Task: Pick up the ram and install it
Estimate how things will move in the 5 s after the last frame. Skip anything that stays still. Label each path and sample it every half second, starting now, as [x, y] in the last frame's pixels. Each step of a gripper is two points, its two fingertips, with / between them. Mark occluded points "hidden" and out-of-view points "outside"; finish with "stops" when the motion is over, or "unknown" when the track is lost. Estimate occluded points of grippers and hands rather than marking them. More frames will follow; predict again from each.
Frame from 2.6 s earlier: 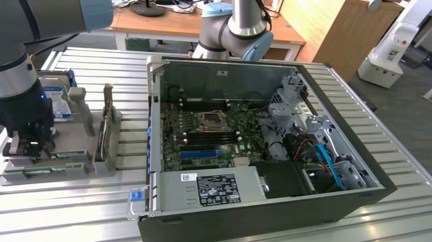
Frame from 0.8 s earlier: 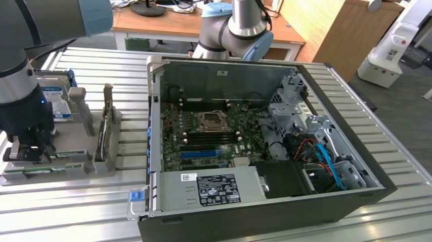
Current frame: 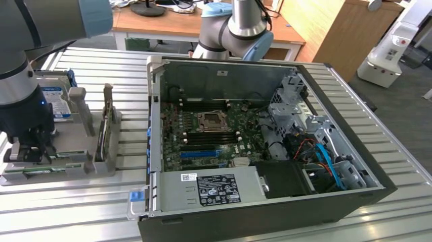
black two-finger gripper: [42, 164]/[47, 152] [41, 165]/[47, 153] [42, 166]/[47, 154] [43, 168]/[48, 156] [44, 170]/[49, 158] [45, 172]/[51, 160] [46, 173]/[52, 161] [47, 174]/[53, 162] [49, 174]/[54, 162] stops

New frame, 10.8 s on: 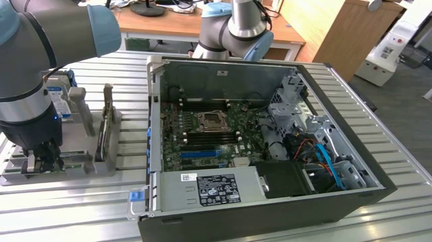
green RAM stick: [43, 171] [43, 171] [43, 170] [43, 170] [43, 170] [42, 168] [40, 166] [38, 163] [37, 160] [34, 156] [31, 152]
black two-finger gripper: [53, 169]/[53, 167] [53, 169]/[53, 167] [53, 169]/[53, 167] [53, 169]/[53, 167] [53, 169]/[53, 167] [52, 167]/[52, 165] [50, 165]/[51, 163] [48, 162]/[49, 160] [46, 159]/[47, 157] [44, 156]/[45, 153] [42, 151]/[43, 149]

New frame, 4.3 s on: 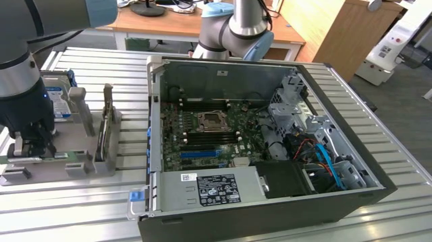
green RAM stick: [36, 158] [32, 154] [29, 149] [26, 144] [24, 139] [21, 134] [18, 130] [15, 126] [13, 122] [11, 118] [7, 111]
black two-finger gripper: [45, 157]/[46, 155] [43, 153]/[44, 151] [40, 148]/[41, 146] [37, 143]/[38, 141] [35, 138]/[36, 136] [32, 134]/[33, 132] [30, 130]/[31, 128] [27, 125]/[28, 123] [25, 121]/[25, 119] [23, 118]/[23, 116] [18, 110]/[18, 108]

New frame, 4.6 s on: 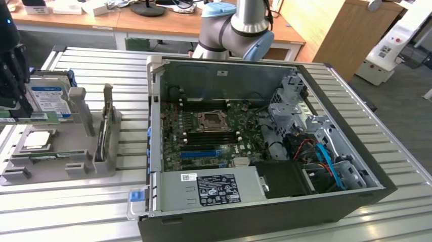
green RAM stick: [10, 118] [6, 109] [2, 100] [1, 98] [1, 97] [1, 96] [1, 95] [3, 95] [6, 95] [11, 95] [17, 95]
black two-finger gripper: [22, 117]/[23, 115] [16, 108]/[17, 106] [11, 99]/[11, 97] [9, 96]/[10, 94] [9, 96]/[9, 94] [8, 95]/[9, 93] [8, 94]/[9, 92] [12, 94]/[13, 92] [16, 93]/[17, 91] [23, 93]/[23, 91] [29, 93]/[30, 91]

